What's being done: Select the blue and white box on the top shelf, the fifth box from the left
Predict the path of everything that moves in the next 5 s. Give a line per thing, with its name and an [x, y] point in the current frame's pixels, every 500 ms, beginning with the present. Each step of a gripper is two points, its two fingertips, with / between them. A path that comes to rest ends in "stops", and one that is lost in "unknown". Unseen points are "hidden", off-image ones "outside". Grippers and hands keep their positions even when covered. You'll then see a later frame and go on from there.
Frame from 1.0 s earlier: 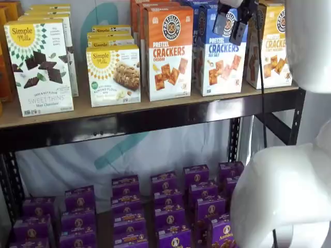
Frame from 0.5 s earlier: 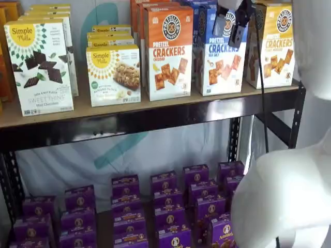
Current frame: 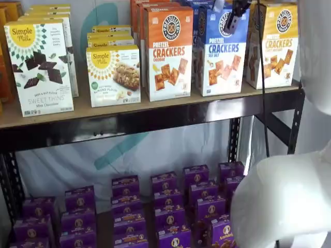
robot gripper: [228, 33]/[216, 11] [231, 15]/[220, 0] [231, 12]/[220, 0] [229, 13]/[218, 0] [227, 16]/[216, 0] [224, 19]/[214, 0] [224, 20]/[214, 1] [224, 21]/[214, 3] [224, 24]/[214, 7] [225, 30]/[215, 13] [225, 33]/[218, 20]

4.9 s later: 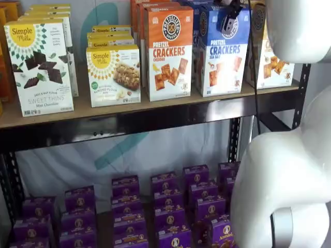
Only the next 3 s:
blue and white pretzel crackers box: [223, 51] [223, 50] [224, 49] [230, 51] [235, 53] [241, 59] [245, 67]
robot gripper: [226, 33]/[217, 19] [224, 33]/[220, 25] [224, 33]/[220, 25] [231, 32]/[226, 25] [238, 31]/[233, 25] [245, 36]/[239, 29] [250, 44]/[243, 37]

